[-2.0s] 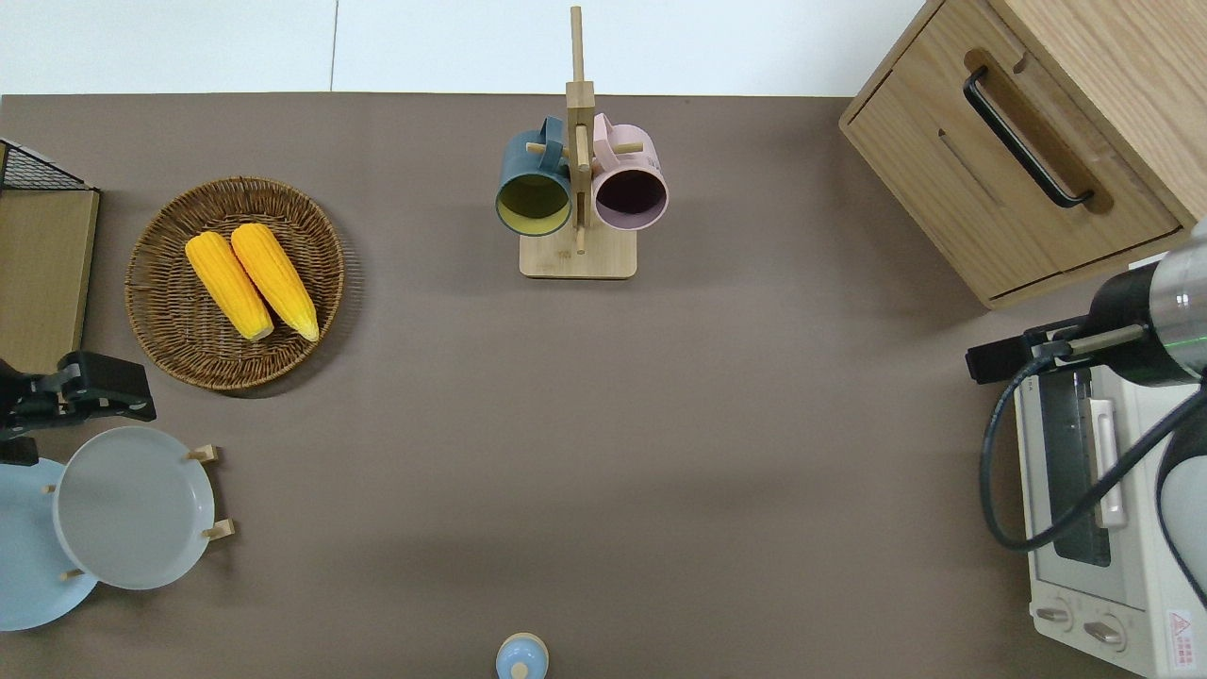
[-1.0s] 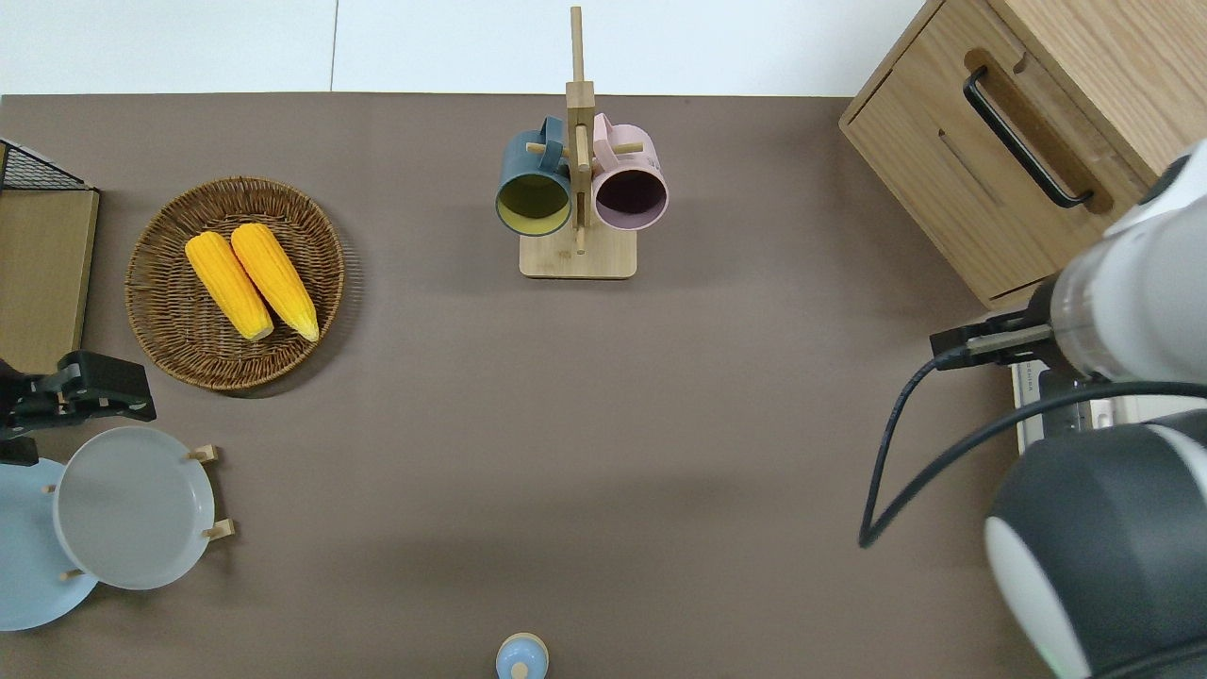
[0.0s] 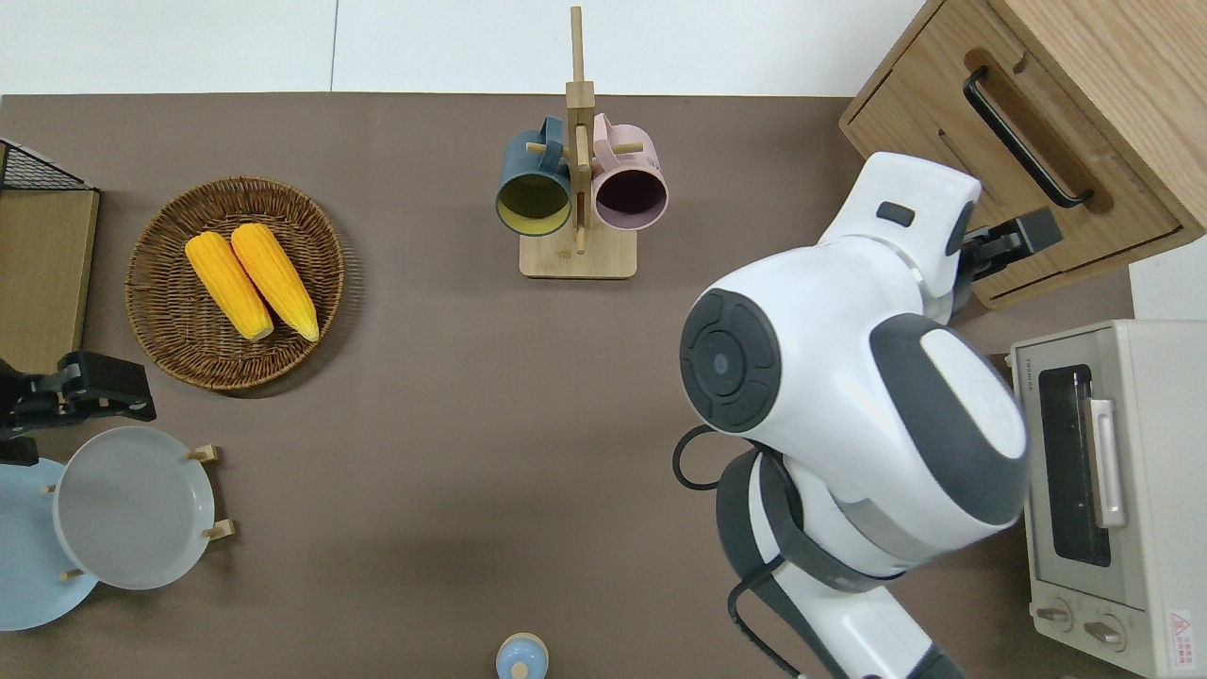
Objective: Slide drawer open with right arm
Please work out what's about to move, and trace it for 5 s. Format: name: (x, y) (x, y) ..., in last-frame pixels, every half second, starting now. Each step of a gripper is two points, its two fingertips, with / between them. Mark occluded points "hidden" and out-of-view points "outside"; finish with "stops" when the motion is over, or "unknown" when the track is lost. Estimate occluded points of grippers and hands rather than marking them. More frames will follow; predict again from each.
right gripper: (1052, 221)/(1054, 236) (1011, 213)/(1013, 227) (965, 197)/(962, 207) (946, 200)/(941, 209) (939, 195)/(929, 211) (939, 179)/(921, 210) (945, 160)/(922, 199) (961, 135)/(936, 173) (985, 120)/(959, 157) (1028, 108)/(999, 144) (1039, 108)/(1014, 137)

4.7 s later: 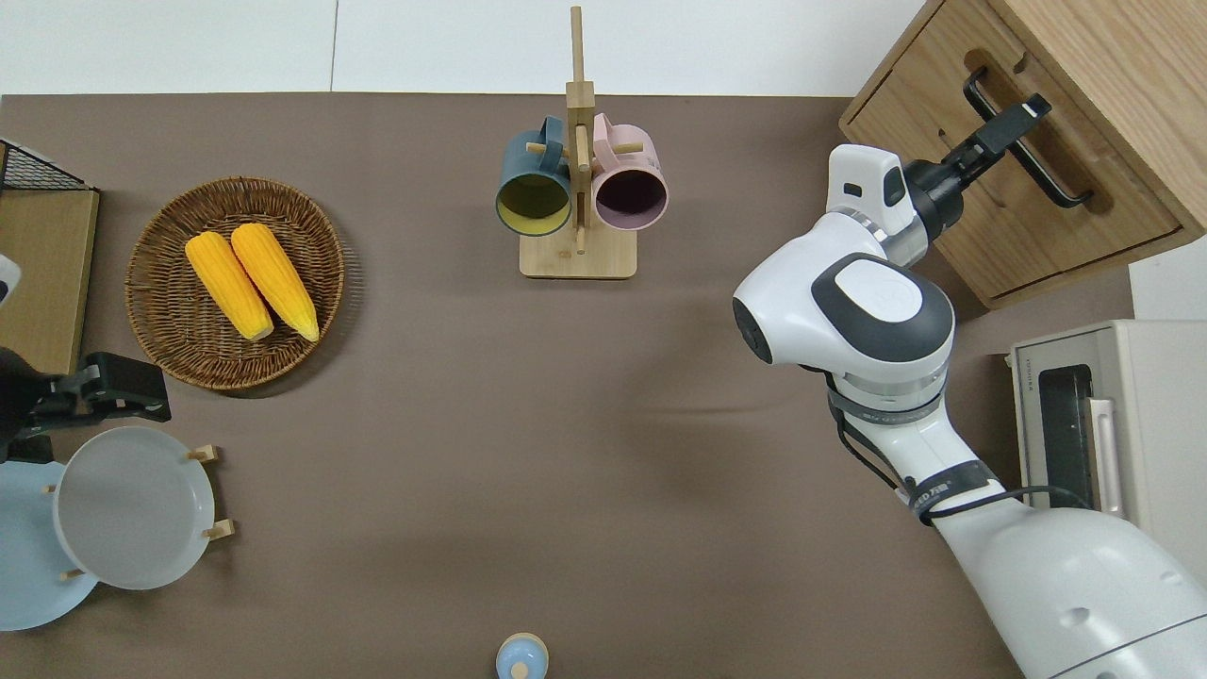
wooden drawer with black handle: (1137, 68) (1137, 69) (1136, 69) (1129, 75) (1091, 101) (1045, 135) (1005, 166) (970, 193) (954, 206) stops
small green carton: hidden hidden hidden (1081, 136) (1051, 157) (1007, 189) (968, 220) (934, 248) (918, 260) stops
right gripper: (1045, 104)/(1015, 140) (1036, 110)/(1013, 136) (1026, 116)/(1012, 133) (1013, 125)/(1003, 136) (973, 154)/(965, 164) (925, 190)/(917, 199) (883, 223)/(876, 232) (846, 254)/(840, 261) (830, 268)/(824, 275) stops

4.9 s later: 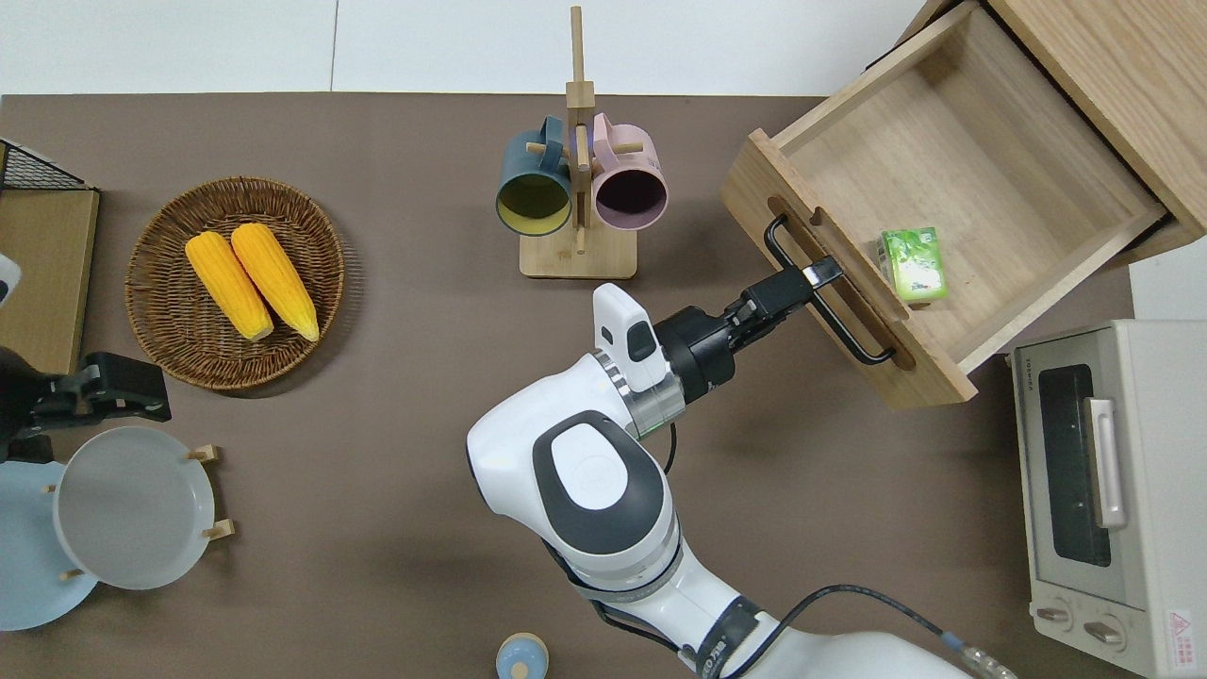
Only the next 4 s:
right gripper: (837, 268)/(828, 279) (816, 292)/(803, 310) (795, 315)/(779, 341) (775, 339)/(757, 370) (781, 355)/(771, 368) (936, 388)/(932, 400) (1047, 418)/(1047, 429) (1138, 389)/(1138, 400) (1184, 373)/(1184, 385)

